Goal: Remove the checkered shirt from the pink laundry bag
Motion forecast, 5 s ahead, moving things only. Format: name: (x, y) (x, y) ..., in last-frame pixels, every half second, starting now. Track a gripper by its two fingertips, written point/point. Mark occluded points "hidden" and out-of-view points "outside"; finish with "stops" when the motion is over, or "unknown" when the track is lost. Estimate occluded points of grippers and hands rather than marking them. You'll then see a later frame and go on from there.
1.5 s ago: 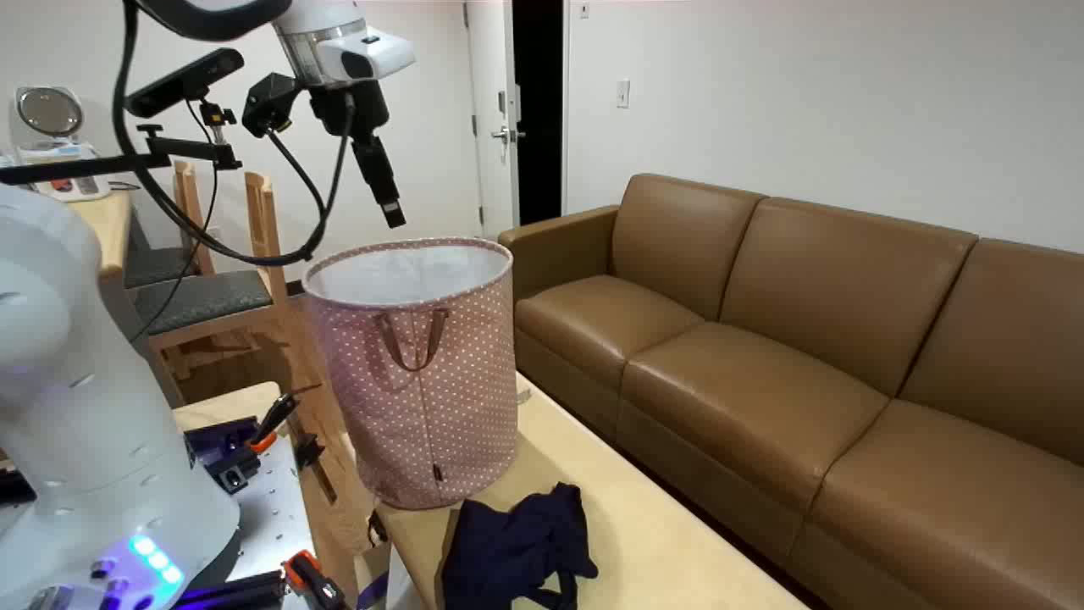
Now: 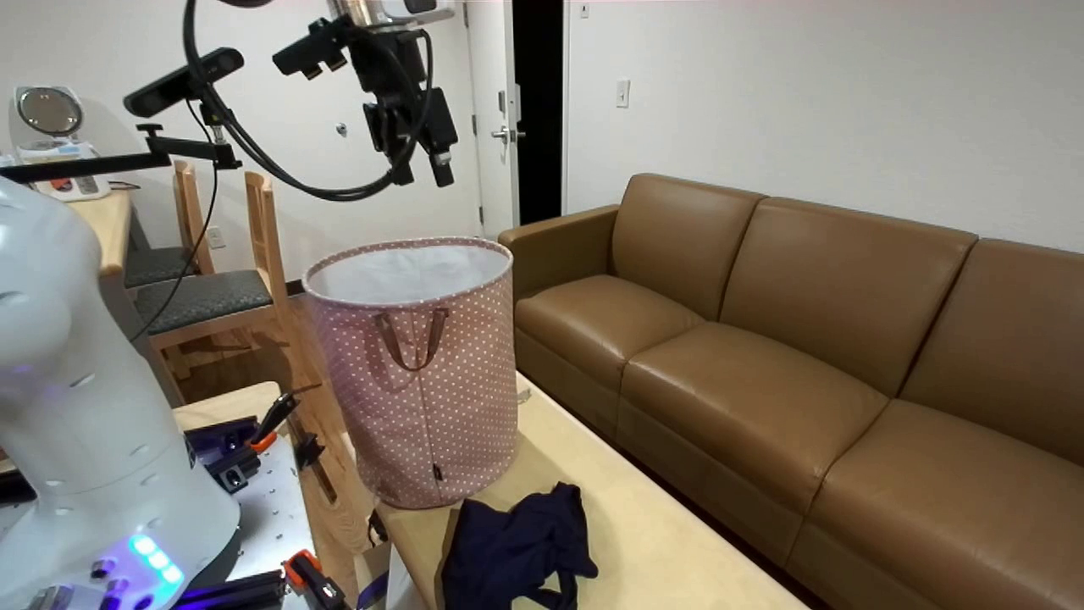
gripper: (445, 186)/(410, 185) (442, 224)/(403, 220) (445, 226)/(406, 222) (436, 270)/(401, 261) (421, 331)/(391, 316) (413, 371)/(386, 354) (417, 369)/(390, 352) (424, 382)/(399, 365) (427, 399)/(406, 385) (421, 398)/(411, 391) (412, 386)/(404, 382)

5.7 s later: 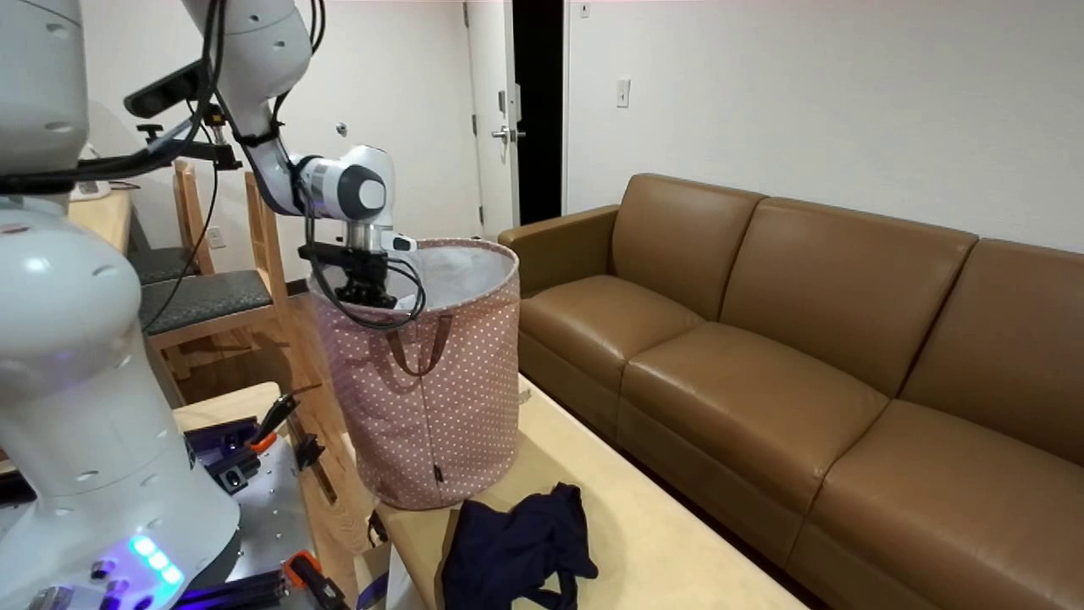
checkered shirt: hidden (376, 334) (388, 312) (398, 294) (405, 272) (419, 211) (429, 200) (472, 198) (511, 198) (520, 224) (530, 250)
gripper: (370, 343)/(360, 340) (366, 334)/(357, 332) (379, 284)/(371, 282) (397, 263)/(390, 261) (400, 248)/(394, 246) (407, 178)/(404, 178) (411, 172)/(410, 172) (468, 174)/(471, 171) (504, 181)/(513, 176) (511, 220)/(530, 215) (505, 241)/(523, 235)

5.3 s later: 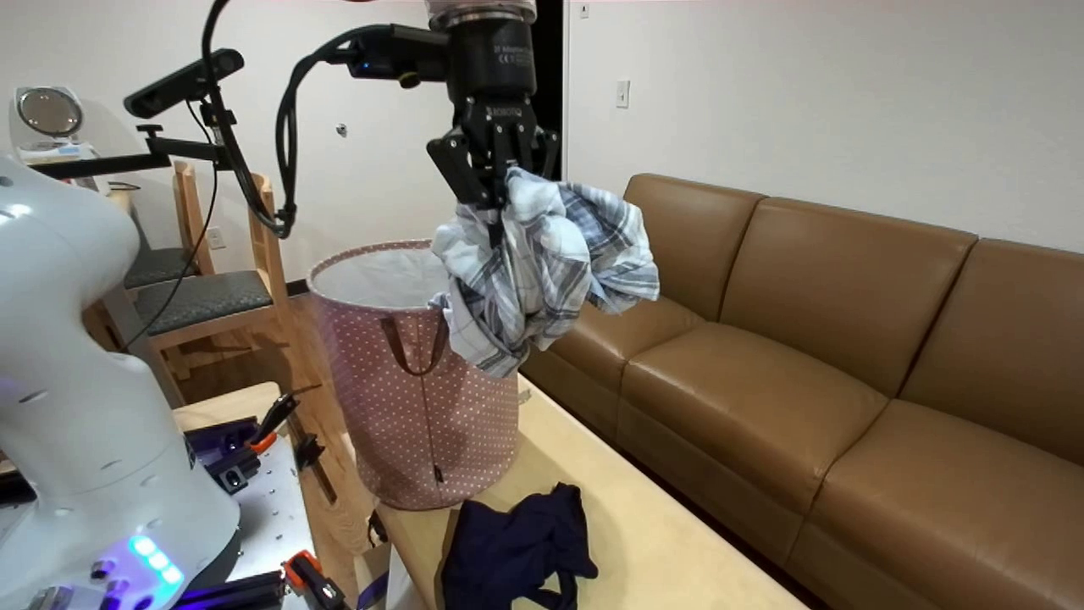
checkered shirt: (535, 264) (547, 283) (558, 301) (562, 311) (546, 358) (534, 395) (527, 420) (528, 446) (534, 458) (535, 472) (534, 496)
gripper: (505, 248)/(523, 243) (492, 159)/(532, 152) (517, 42)/(558, 34) (550, 153)/(571, 147) (534, 255)/(552, 251) (520, 283)/(535, 280) (519, 315)/(528, 311) (529, 338)/(535, 334) (539, 375)/(541, 370) (536, 398)/(535, 391) (514, 460)/(511, 453)

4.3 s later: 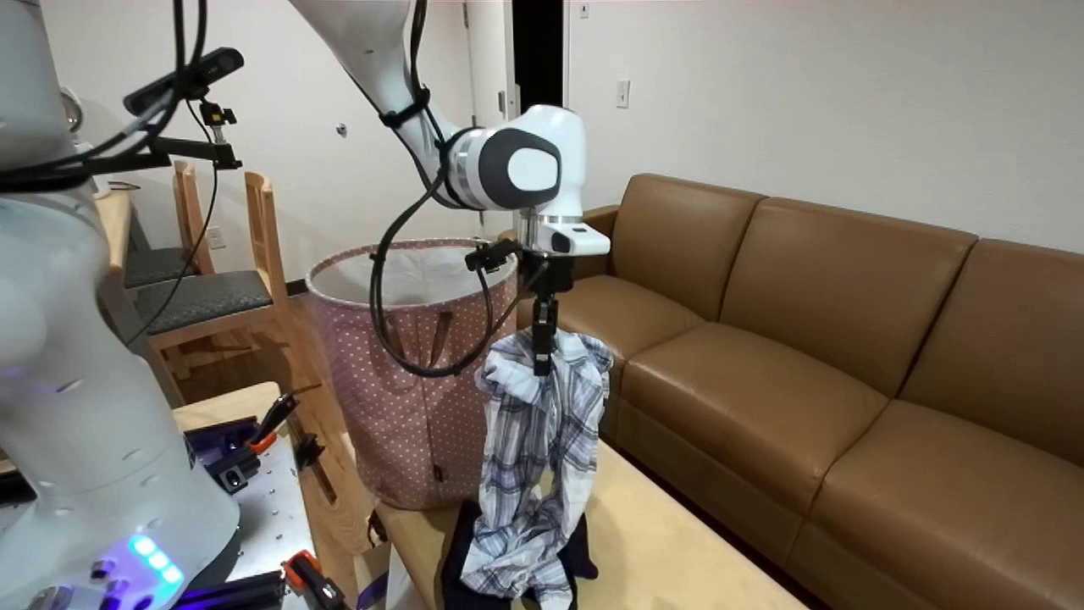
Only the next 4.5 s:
checkered shirt: (535, 461) (535, 485) (534, 509) (535, 533) (553, 543) stops
gripper: (543, 375)/(544, 369) (516, 444)/(513, 437) (518, 455)/(516, 449) (528, 500)/(524, 492) (558, 528)/(552, 520) (568, 531)/(548, 510) (564, 527)/(536, 492) (550, 474)/(521, 442) (544, 385)/(515, 360) (508, 338)/(485, 318)

